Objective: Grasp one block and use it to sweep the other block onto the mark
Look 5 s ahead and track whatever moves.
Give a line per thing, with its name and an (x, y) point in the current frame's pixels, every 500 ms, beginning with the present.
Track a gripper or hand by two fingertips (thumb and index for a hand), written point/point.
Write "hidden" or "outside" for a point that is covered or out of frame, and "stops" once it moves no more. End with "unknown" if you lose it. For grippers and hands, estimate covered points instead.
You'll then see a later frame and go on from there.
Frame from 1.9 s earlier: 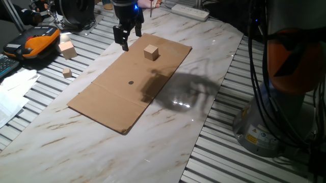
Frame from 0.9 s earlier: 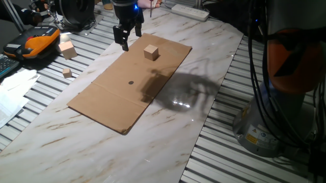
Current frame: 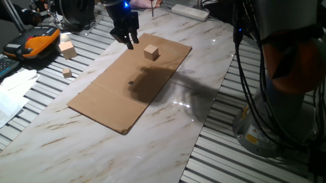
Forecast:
wooden cube: (151, 52) (151, 52) (151, 52) (151, 52) (151, 52) (151, 52) (150, 53) (138, 59) (128, 59) (121, 59) (117, 59)
red-handled screwdriver: (152, 4) (152, 4) (151, 4) (151, 4) (151, 4) (158, 12) (155, 28) (147, 39) (140, 43) (137, 44) (139, 39)
human hand: (150, 5)/(154, 7) (150, 5)/(154, 7) (150, 5)/(154, 7) (150, 5)/(154, 7) (150, 5)/(154, 7) (153, 6)/(158, 12) (151, 19)/(156, 25) (145, 27)/(148, 35) (140, 32)/(143, 38) (138, 31)/(141, 39) (140, 26)/(143, 33)
gripper: (131, 48)/(136, 42) (134, 45)/(134, 45) (134, 45)/(134, 45) (133, 45)/(133, 45) (133, 45)/(133, 45) (132, 46)/(136, 44) (134, 47)/(142, 40) (137, 44)/(144, 38) (131, 45)/(139, 40) (120, 51)/(130, 44) (118, 51)/(130, 43)

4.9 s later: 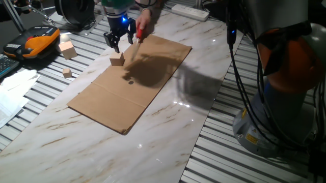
red-handled screwdriver: (137, 44) (148, 20) (150, 7) (149, 4) stops
human hand: (139, 29)/(141, 38) (147, 10)/(151, 15) (148, 3)/(153, 6) (147, 3)/(152, 6) (148, 4)/(153, 7) stops
gripper: (118, 51)/(130, 43) (117, 50)/(130, 44) (117, 51)/(131, 43) (116, 50)/(129, 44) (109, 47)/(123, 41) (107, 46)/(121, 41) (107, 49)/(121, 45) (108, 52)/(122, 49) (108, 53)/(123, 50) (110, 55)/(124, 53) (110, 56)/(124, 53)

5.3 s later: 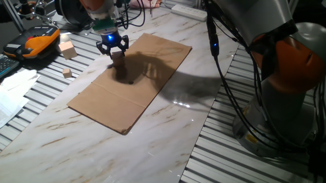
wooden cube: (118, 59) (118, 59) (119, 61) (120, 63) (121, 66) stops
gripper: (112, 57)/(123, 54) (113, 58)/(123, 56) (114, 60)/(124, 57) (114, 63)/(124, 60) (115, 65)/(125, 62) stops

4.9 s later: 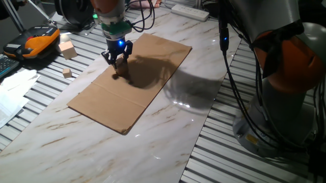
wooden cube: (122, 67) (121, 67) (121, 67) (121, 67) (121, 67) (121, 68) (122, 70) (124, 72) (126, 75) (128, 78) (129, 79)
gripper: (115, 67)/(124, 62) (115, 67)/(124, 62) (115, 67)/(125, 62) (115, 67)/(125, 62) (115, 67)/(124, 63) (115, 69)/(124, 64) (116, 70)/(125, 66) (117, 73)/(127, 69) (120, 75)/(129, 71) (122, 79)/(131, 74) (124, 80)/(134, 76)

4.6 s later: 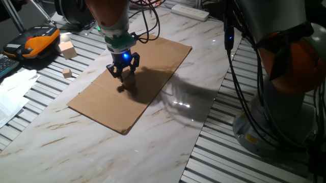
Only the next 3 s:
gripper: (122, 80)/(132, 75) (124, 80)/(134, 76) (124, 81)/(134, 77) (121, 78)/(134, 74) (119, 71)/(134, 65) (125, 61)/(132, 58) (131, 59)/(131, 59)

